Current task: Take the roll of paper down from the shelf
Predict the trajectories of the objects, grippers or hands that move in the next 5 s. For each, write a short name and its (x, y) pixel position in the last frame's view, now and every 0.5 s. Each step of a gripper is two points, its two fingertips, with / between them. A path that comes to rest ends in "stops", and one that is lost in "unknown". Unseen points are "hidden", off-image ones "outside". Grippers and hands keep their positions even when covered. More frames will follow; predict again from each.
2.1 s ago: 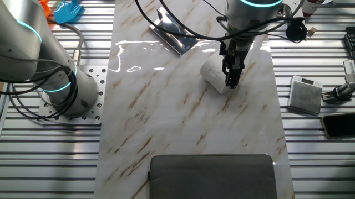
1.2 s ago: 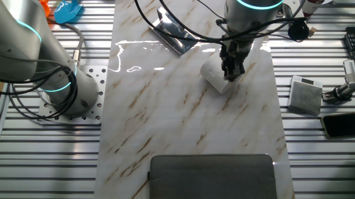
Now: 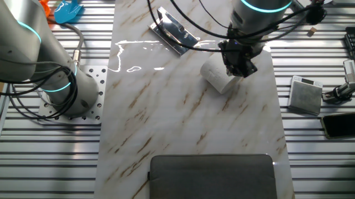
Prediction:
gripper: (232, 74)/(232, 74) (239, 75)/(239, 75) (248, 74)/(248, 74) (246, 70)/(251, 71) (240, 68)/(256, 68) (234, 68)/(261, 62) (234, 68)/(256, 61) (234, 69)/(254, 60) (232, 68)/(253, 62) (230, 65)/(254, 65) (231, 61)/(254, 69)

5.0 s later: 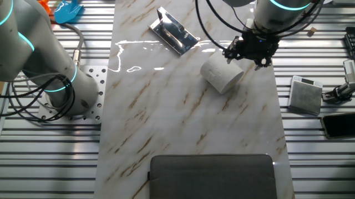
gripper: (231, 62)/(254, 68) (230, 56)/(257, 72) (233, 53)/(254, 75) (235, 52)/(252, 76) (234, 52)/(252, 76) (231, 54)/(250, 76) (230, 55)/(253, 75) (226, 52)/(248, 72) (221, 52)/(242, 72) (219, 53)/(240, 73) (216, 53)/(236, 73)

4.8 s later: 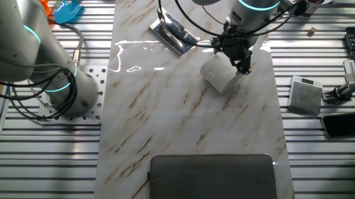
gripper: (217, 53)/(237, 73) (215, 53)/(235, 73) (214, 54)/(235, 73) (214, 54)/(235, 74) (214, 54)/(235, 74) (214, 54)/(235, 74) (215, 50)/(236, 70) (221, 54)/(243, 74) (229, 60)/(251, 80) (231, 62)/(246, 81) (229, 66)/(240, 80)

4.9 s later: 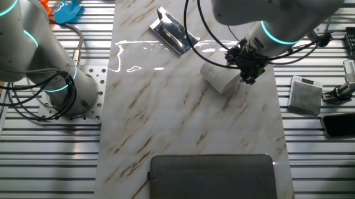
white paper roll: (222, 72) (222, 72) (222, 72) (222, 72) (222, 72) (223, 72) (223, 72) (224, 70) (223, 69) (223, 67) (221, 64)
gripper: (229, 64)/(243, 80) (230, 67)/(241, 81) (230, 69)/(239, 81) (232, 73)/(236, 78) (233, 73)/(236, 76) (234, 73)/(235, 74) (234, 71)/(235, 73) (234, 68)/(235, 69) (234, 66)/(235, 67) (233, 64)/(234, 65) (231, 60)/(232, 61)

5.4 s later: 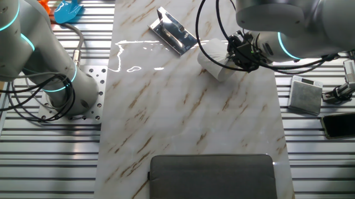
white paper roll: (219, 60) (216, 57) (213, 53) (209, 49) (206, 46) (206, 46) (206, 46) (205, 46) (205, 46) (204, 45) (202, 44)
gripper: (229, 56)/(230, 58) (227, 54)/(227, 55) (222, 50)/(223, 52) (218, 45)/(218, 46) (215, 43)/(216, 44) (215, 43)/(216, 44) (215, 43)/(216, 44) (215, 43)/(216, 44) (215, 43)/(216, 44) (215, 43)/(216, 44) (212, 42)/(213, 43)

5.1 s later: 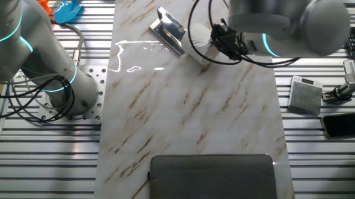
white paper roll: (202, 44) (199, 42) (195, 40) (193, 38) (191, 36) stops
gripper: (211, 41)/(211, 42) (207, 39)/(208, 40) (202, 37)/(203, 38) (199, 35)/(200, 36) (198, 33)/(199, 34) stops

